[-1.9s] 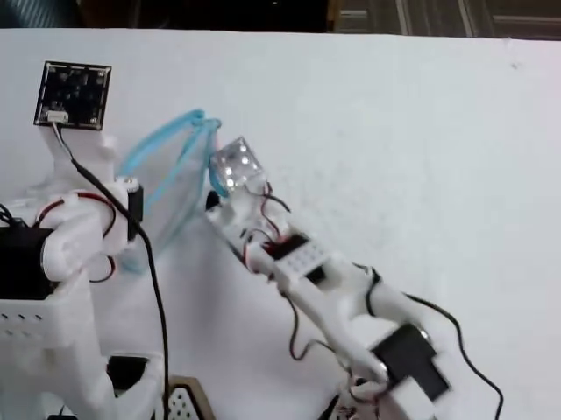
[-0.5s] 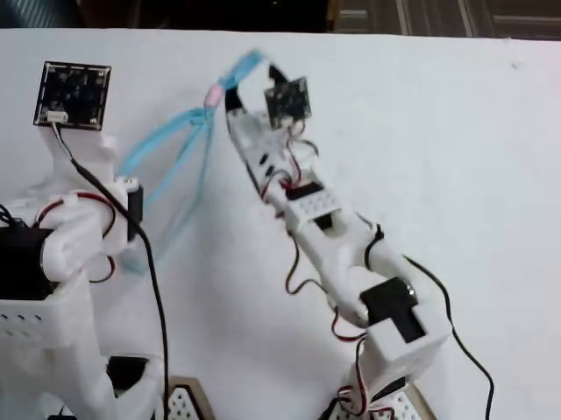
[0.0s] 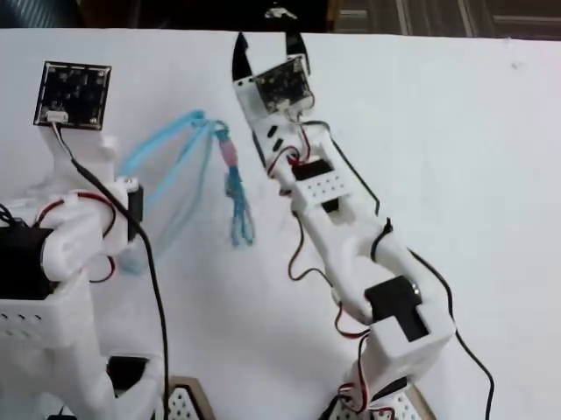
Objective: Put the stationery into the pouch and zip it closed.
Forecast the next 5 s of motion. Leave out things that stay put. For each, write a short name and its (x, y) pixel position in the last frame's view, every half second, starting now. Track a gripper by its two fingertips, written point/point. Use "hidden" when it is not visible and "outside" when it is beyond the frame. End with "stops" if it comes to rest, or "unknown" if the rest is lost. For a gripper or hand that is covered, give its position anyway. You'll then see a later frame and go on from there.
right gripper: (240, 32)/(291, 22) (259, 121)/(298, 96) (246, 164)/(298, 136) (234, 207)/(299, 175) (216, 197)/(266, 168) (213, 190)/(252, 164) (216, 161)/(256, 141) (219, 131)/(259, 118) (205, 109)/(228, 93) (208, 85)/(218, 71) (239, 60)/(246, 48)

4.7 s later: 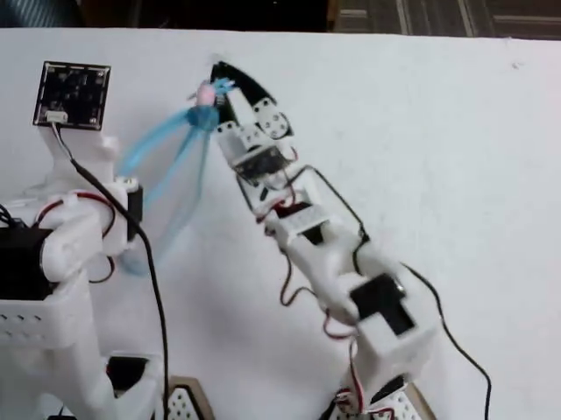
clear pouch with blue zipper: (163, 186) (167, 182) (170, 178) (181, 178) (202, 186) (186, 188) (140, 190) (171, 195) (175, 202) (171, 207) (171, 207)
left gripper: (109, 186)/(117, 187) (108, 185)/(117, 187) (107, 184)/(116, 186) (91, 171)/(118, 173) (51, 140)/(123, 141) (48, 224)/(119, 223) (91, 203)/(139, 202) (66, 198)/(119, 192) (73, 193)/(133, 183) (59, 191)/(131, 180) (43, 240)/(131, 227)
right gripper: (213, 75)/(218, 62) (256, 49)/(265, 38) (299, 23)/(311, 14) (302, 8)/(317, 0) (245, 10)/(261, 0) (161, 1)/(179, 0) (120, 0)/(142, 0) (122, 0)/(144, 0) (110, 20)/(129, 6) (103, 21)/(122, 7) (102, 20)/(121, 6)

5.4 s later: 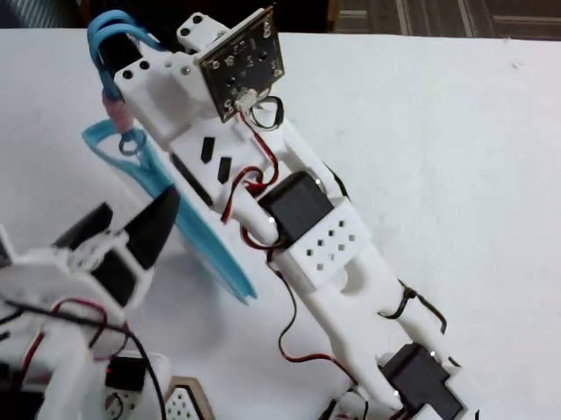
clear pouch with blue zipper: (171, 207) (171, 207) (158, 220) (144, 215) (118, 217) (184, 206) (245, 183) (279, 157) stops
left gripper: (106, 203)/(174, 185) (122, 181)/(179, 168) (128, 169)/(147, 166) (112, 177)/(125, 176) (67, 214)/(82, 212) (43, 257)/(55, 255) (44, 261)/(53, 260) (76, 206)/(84, 204) (94, 180)/(101, 179) (105, 201)/(113, 199) (116, 222)/(126, 220)
right gripper: (102, 20)/(121, 6) (102, 19)/(121, 5) (101, 20)/(120, 6) (153, 0)/(173, 0) (248, 3)/(265, 2) (322, 19)/(340, 12) (356, 37)/(375, 27) (336, 68)/(359, 59) (332, 118)/(361, 107) (339, 175)/(366, 166) (345, 233)/(372, 224)

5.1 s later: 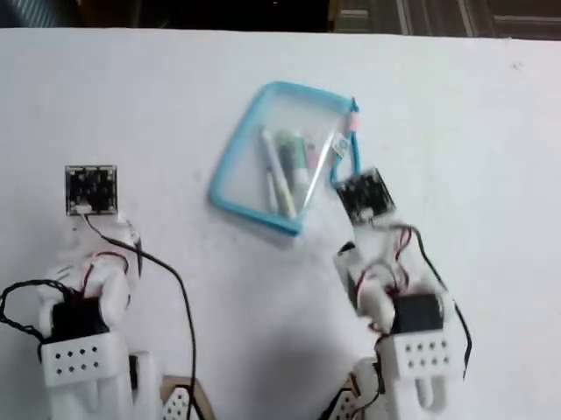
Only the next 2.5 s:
left gripper: (118, 226)/(128, 224) (128, 243)/(138, 242) (132, 250)/(142, 250) (131, 262)/(141, 263) stops
right gripper: (346, 244)/(373, 235) (343, 253)/(356, 247) (343, 286)/(355, 280) (344, 293)/(355, 287) stops

